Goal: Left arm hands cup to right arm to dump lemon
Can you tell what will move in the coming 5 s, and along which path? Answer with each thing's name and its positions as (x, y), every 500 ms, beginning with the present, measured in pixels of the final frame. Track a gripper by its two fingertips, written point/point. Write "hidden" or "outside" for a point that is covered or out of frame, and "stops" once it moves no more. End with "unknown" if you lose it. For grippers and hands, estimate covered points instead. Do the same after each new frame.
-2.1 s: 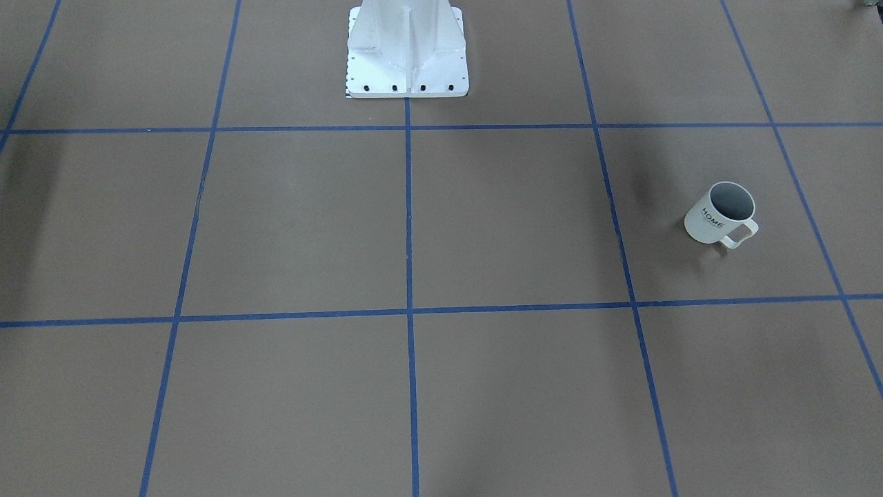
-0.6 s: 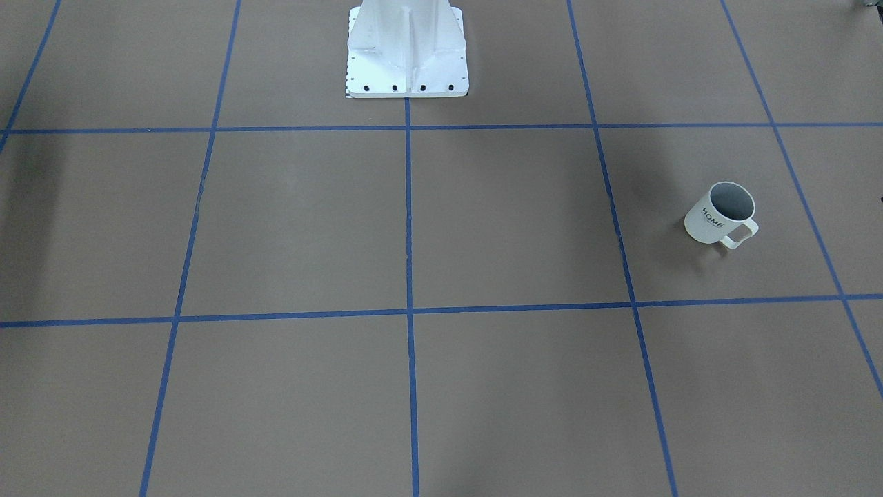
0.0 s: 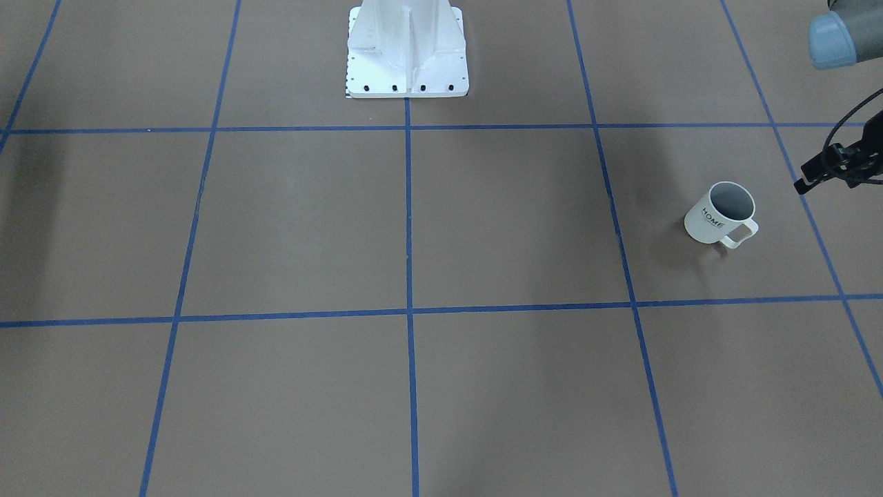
white mug: (720, 215) (720, 215) (720, 215) (720, 215) (721, 221) (716, 210) (708, 200) (693, 218) (656, 234) (595, 248) (512, 253)
yellow-green lemon: hidden hidden hidden hidden hidden hidden hidden hidden (649, 241) (589, 254) (508, 258)
robot's left gripper: (845, 185)/(798, 190) (802, 191)/(755, 194) (782, 198)/(735, 199) (776, 213)/(732, 214) (759, 220)/(738, 220) (745, 202)/(743, 202) (736, 193)/(734, 193) (725, 210)/(722, 210) (703, 228)/(700, 229) (644, 241)/(641, 241) (543, 235)/(540, 236)
robot's right gripper: outside outside outside outside outside outside outside outside outside outside (140, 264)/(70, 309)

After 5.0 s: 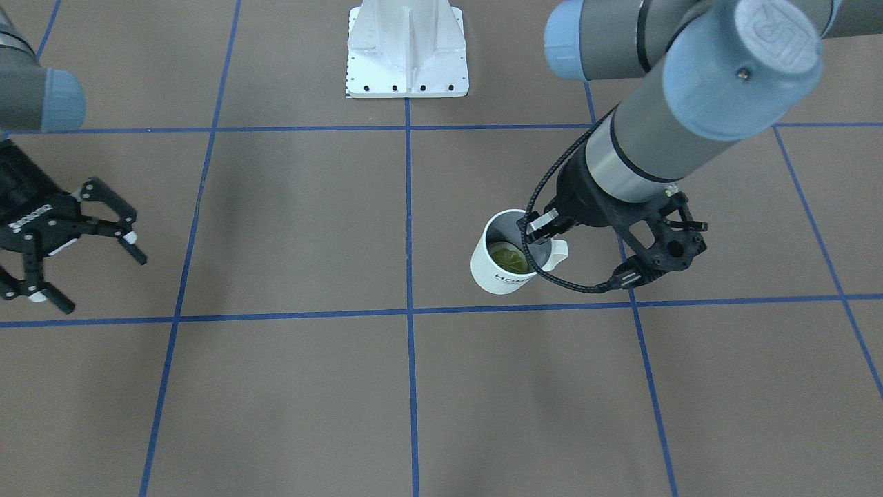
white mug: (510, 253) (474, 236) (438, 220) (402, 204) (381, 188) (361, 172) (347, 162) (343, 160) (338, 157) (330, 162) (316, 178)
yellow-green lemon: (506, 258) (470, 242) (434, 227) (398, 211) (378, 195) (358, 180) (346, 171) (343, 171) (340, 170) (333, 175) (319, 189)
robot's left gripper: (542, 235)/(539, 236) (494, 227)/(491, 229) (466, 213)/(464, 214) (433, 192)/(430, 193) (406, 171)/(403, 172) (386, 156)/(383, 157) (376, 149)/(373, 150) (366, 152)/(363, 153) (366, 153)/(363, 153) (383, 150)/(348, 155) (404, 148)/(338, 157)
robot's right gripper: (143, 263)/(73, 309) (289, 188)/(235, 240) (349, 151)/(303, 202) (360, 147)/(316, 197) (360, 147)/(317, 198) (362, 146)/(318, 196) (365, 145)/(322, 195) (365, 144)/(323, 194) (364, 144)/(322, 194) (365, 148)/(327, 193) (360, 156)/(321, 199)

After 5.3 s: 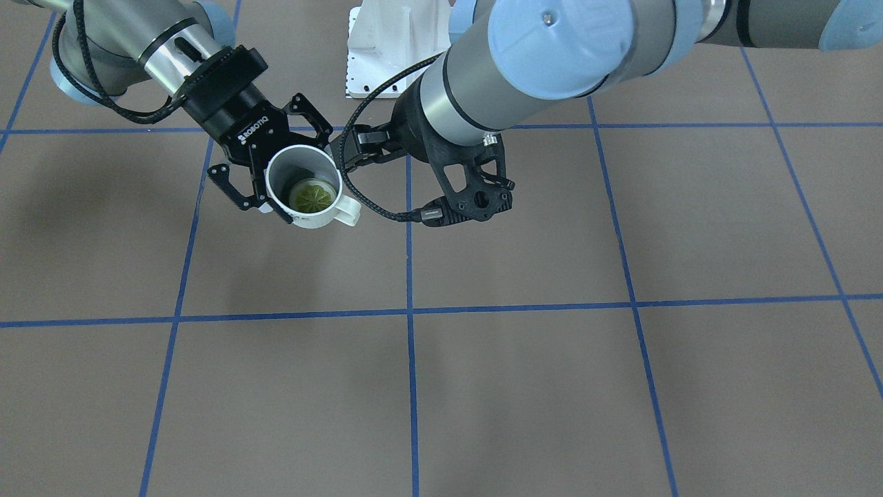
white mug: (308, 186) (110, 247) hidden hidden hidden hidden hidden hidden hidden hidden hidden
yellow-green lemon: (310, 197) (103, 248) hidden hidden hidden hidden hidden hidden hidden hidden hidden
robot's left gripper: (415, 153)/(349, 164) (437, 165)/(373, 177) (447, 168)/(383, 181) (449, 164)/(384, 176) (455, 165)/(390, 177) (461, 168)/(397, 181) (462, 169)/(398, 182) (464, 173)/(400, 186) (466, 180)/(402, 194) (467, 184)/(403, 199) (468, 187)/(405, 202)
robot's right gripper: (336, 179)/(290, 221) (176, 241)/(106, 280) outside outside outside outside outside outside outside outside outside

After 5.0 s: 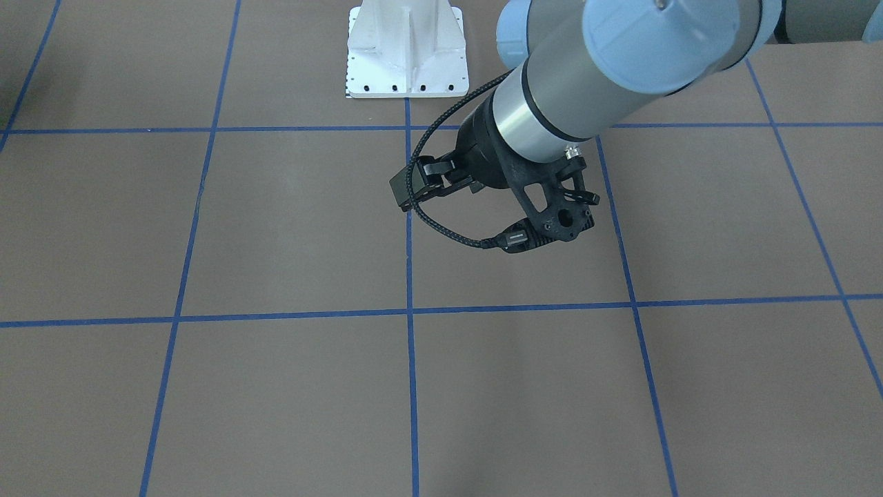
robot's left gripper: (468, 187)/(405, 202) (469, 189)/(406, 205) (471, 191)/(407, 207) (471, 192)/(408, 209) (471, 194)/(408, 210) (472, 195)/(408, 211) (474, 200)/(411, 217) stops

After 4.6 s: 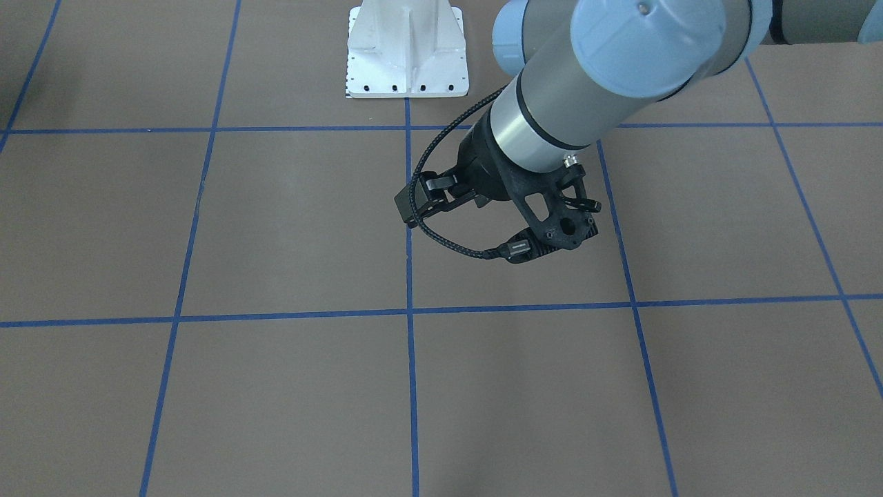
robot's left gripper: (474, 202)/(411, 219) (472, 201)/(409, 218) (472, 201)/(409, 218) (474, 203)/(412, 220) (476, 204)/(415, 221) (478, 205)/(418, 222) (489, 209)/(431, 227) (499, 212)/(441, 230) (503, 208)/(444, 224) (507, 208)/(447, 224) (513, 212)/(453, 229)
robot's right gripper: outside outside outside outside outside outside outside outside outside outside (130, 255)/(70, 284)

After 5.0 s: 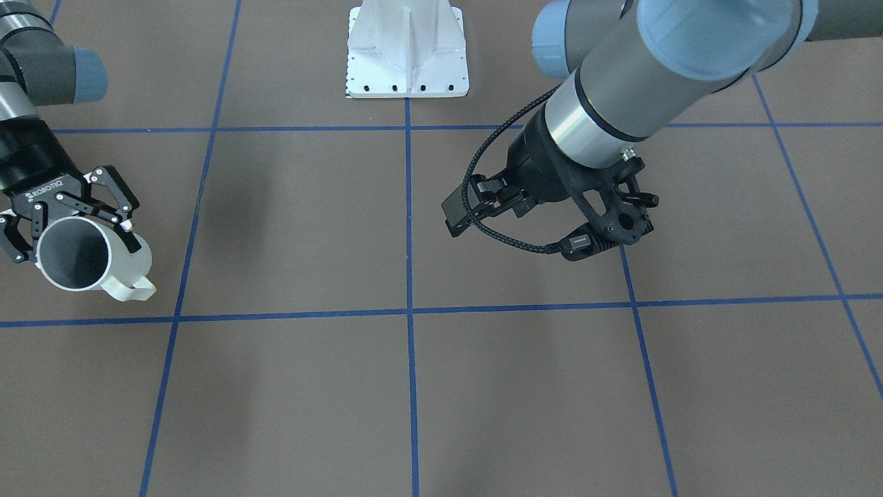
white mug: (92, 257) (164, 238) (225, 220) (262, 204) (300, 188) (329, 175) (335, 170) (342, 165) stops
robot's left gripper: (513, 212)/(453, 229) (511, 210)/(451, 226) (499, 203)/(437, 216) (478, 193)/(415, 203) (462, 186)/(399, 195) (441, 175)/(379, 181) (429, 167)/(367, 172) (410, 159)/(358, 162) (397, 160)/(354, 162) (389, 161)/(354, 162) (382, 159)/(356, 160)
robot's right gripper: (132, 255)/(71, 283) (207, 238)/(152, 270) (269, 214)/(216, 244) (302, 202)/(251, 228) (335, 186)/(289, 211) (356, 175)/(312, 199) (365, 170)/(321, 193) (367, 164)/(322, 189) stops

